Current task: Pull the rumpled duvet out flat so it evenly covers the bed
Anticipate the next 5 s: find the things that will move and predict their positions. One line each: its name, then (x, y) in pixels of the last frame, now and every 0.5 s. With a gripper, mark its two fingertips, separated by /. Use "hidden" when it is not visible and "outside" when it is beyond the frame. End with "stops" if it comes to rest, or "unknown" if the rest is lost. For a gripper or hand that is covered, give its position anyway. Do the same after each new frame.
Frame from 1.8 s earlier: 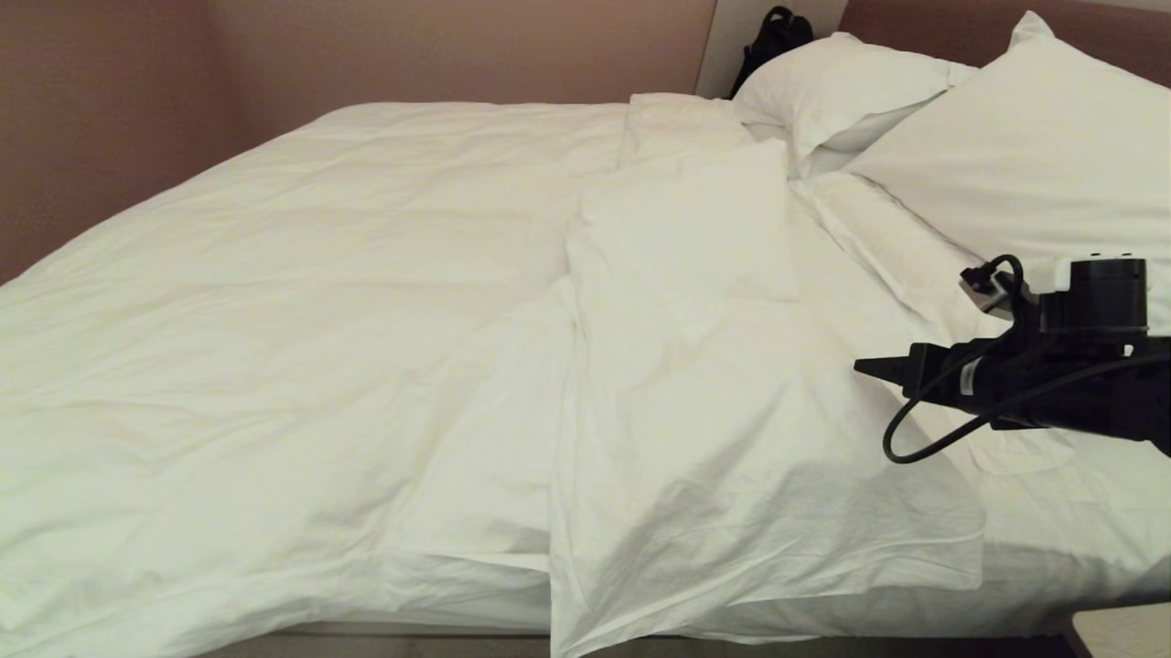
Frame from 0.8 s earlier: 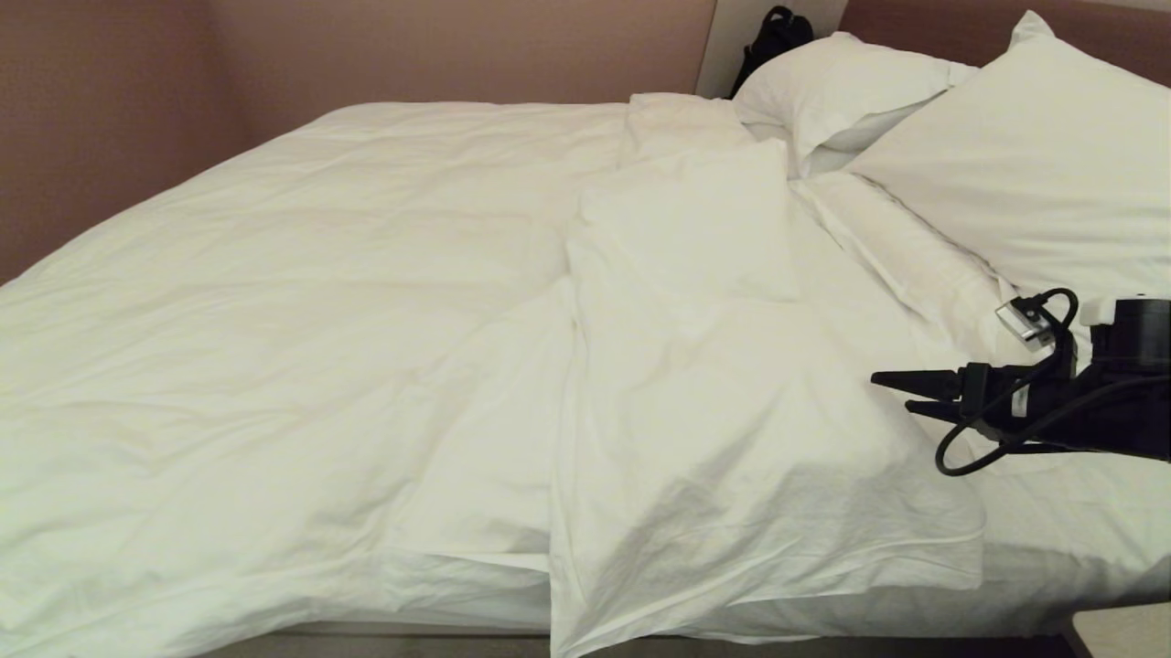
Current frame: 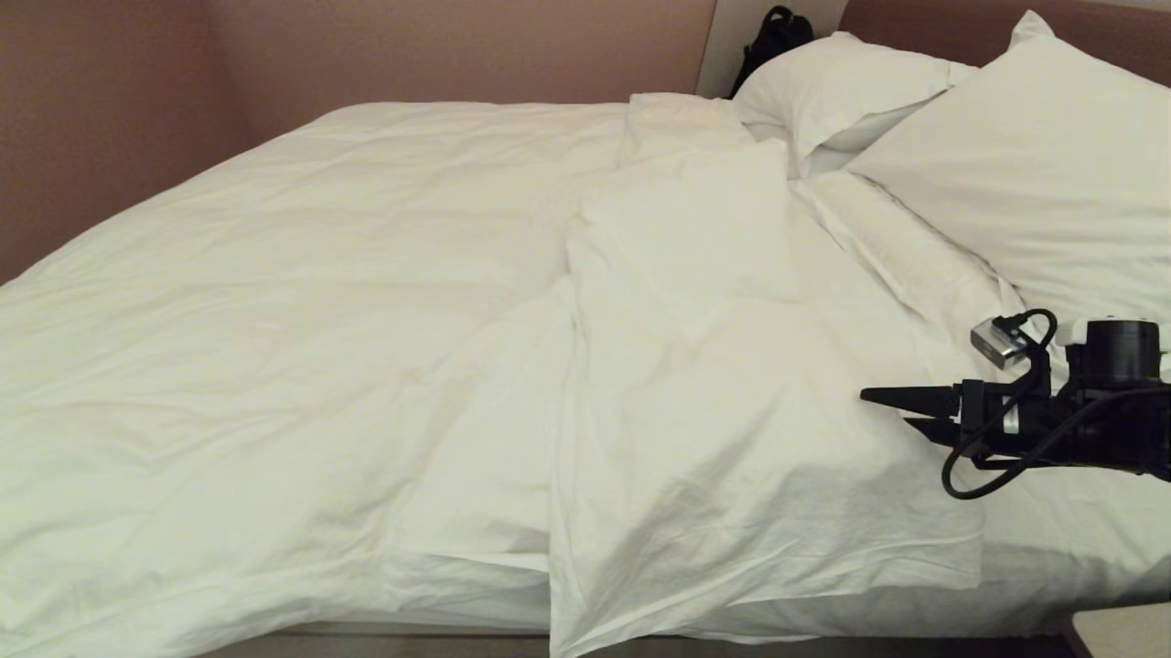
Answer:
robot's right gripper: (863, 398)/(876, 423) (869, 390)/(887, 415) (879, 385)/(907, 410) (869, 402)/(894, 429) (866, 411)/(880, 439) (861, 416)/(870, 444) (859, 414)/(866, 442) (848, 415)/(854, 443) (843, 417)/(849, 444) (844, 425)/(847, 441) (846, 432)/(846, 433)

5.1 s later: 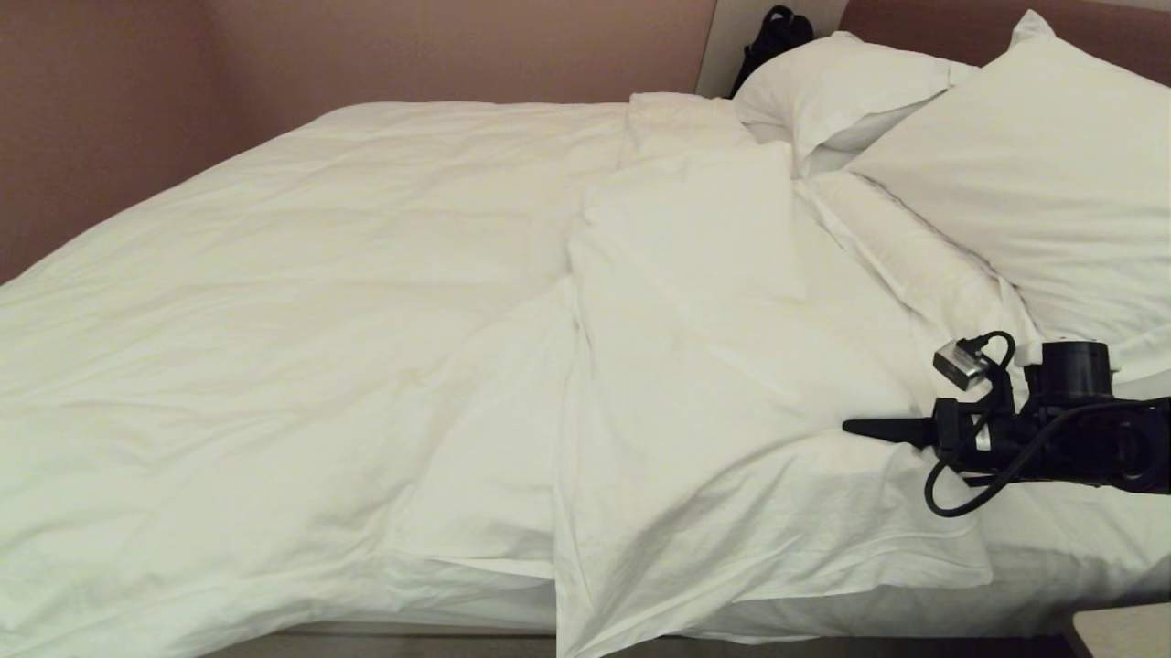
white duvet: (463, 373) (463, 373) (465, 375) (473, 382) (487, 389) (495, 396) (500, 400) stops
robot's right gripper: (846, 432)/(846, 433) (846, 431)/(846, 432) (852, 435)/(852, 436) (869, 442)/(869, 443) (891, 461)/(892, 462) (918, 480)/(919, 481) (945, 501)/(946, 501) (971, 509)/(972, 510) (978, 529)/(979, 530) (990, 551)/(992, 552) (993, 569)/(995, 570)

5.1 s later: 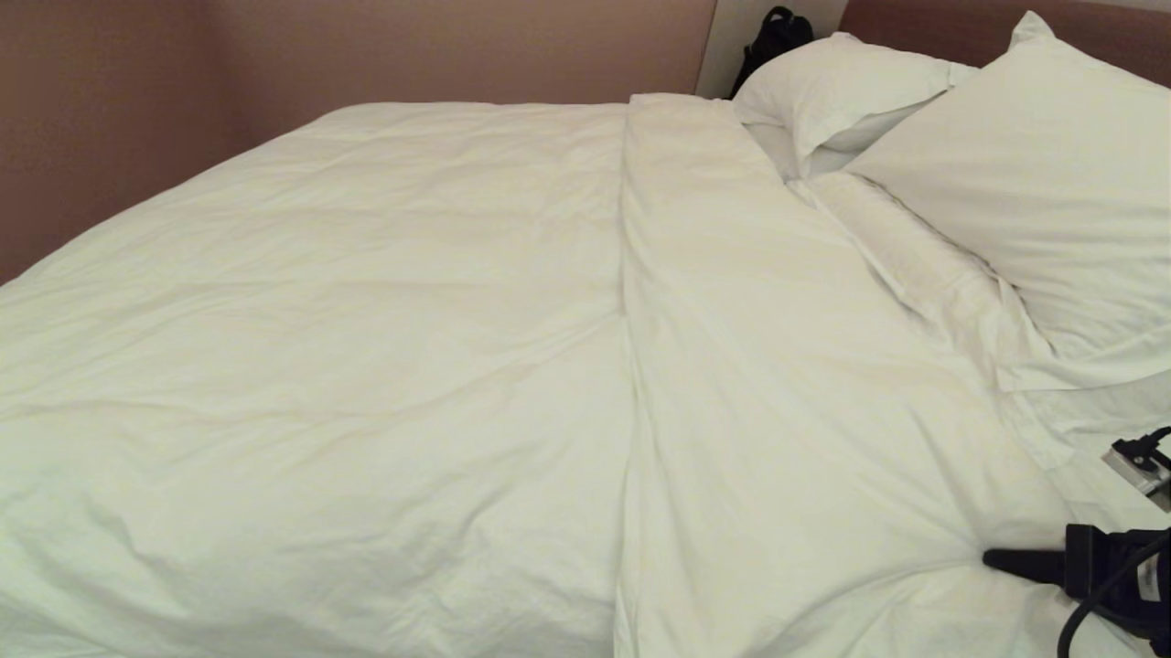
robot's right gripper: (993, 569)/(995, 570) (976, 559)/(1014, 581) (997, 536)/(1064, 568) (1051, 463)/(1141, 500) (1053, 432)/(1068, 437) (999, 424)/(1000, 425) (962, 399)/(992, 415) (978, 391)/(1019, 417) (958, 425)/(984, 448) (934, 435)/(947, 455) (905, 450)/(916, 469)

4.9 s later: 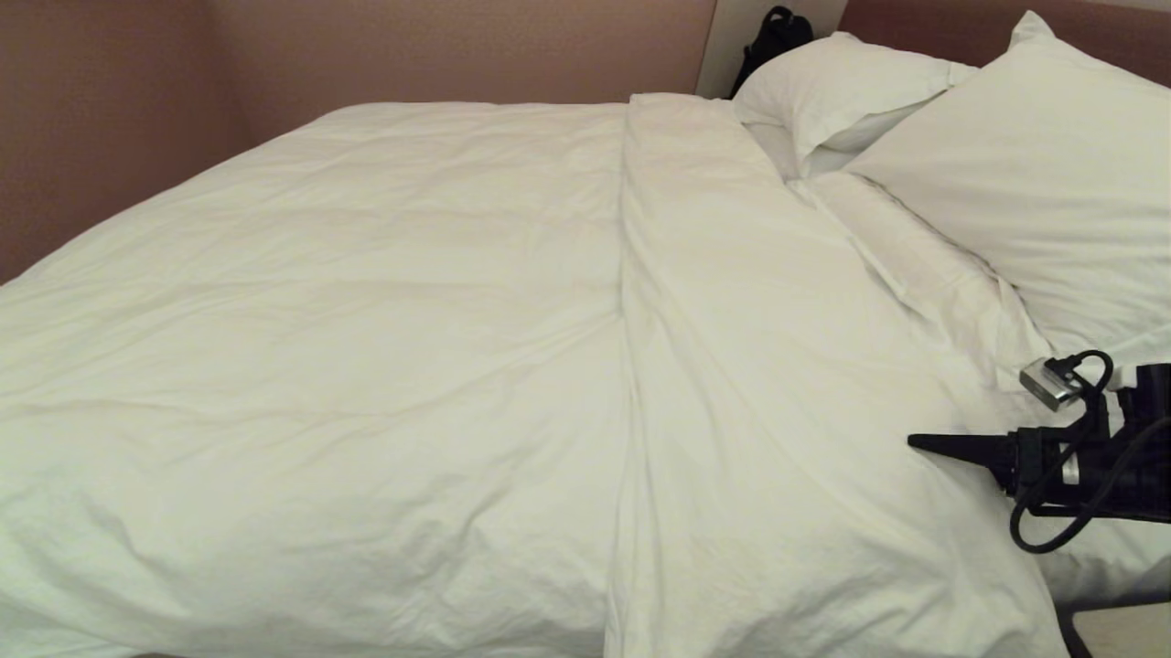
robot's right gripper: (908, 447)/(919, 467) (897, 468)/(908, 481) (910, 477)/(910, 477) (928, 487)/(928, 487) (935, 502)/(936, 502) (919, 483)/(940, 492) (933, 447)/(978, 462) (980, 393)/(1043, 405) (991, 391)/(1025, 395) (994, 398)/(994, 398) (1043, 428)/(1043, 428)

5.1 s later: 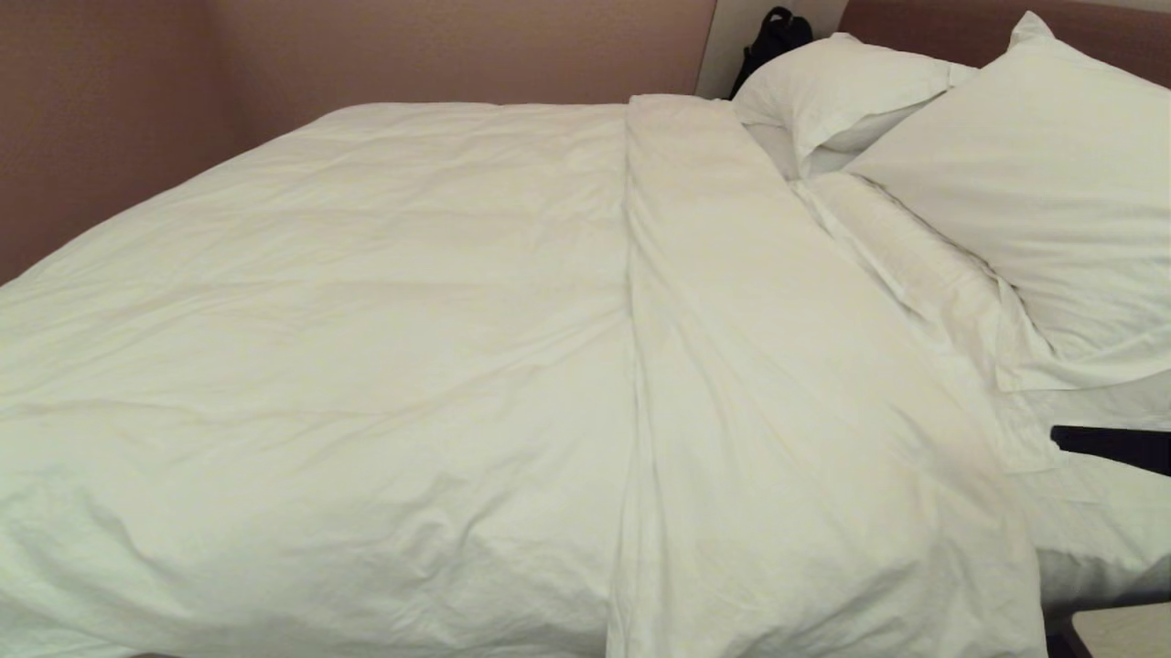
robot's right gripper: (1056, 436)/(1056, 436) (1164, 497)/(1164, 497) outside outside outside outside outside outside outside outside outside

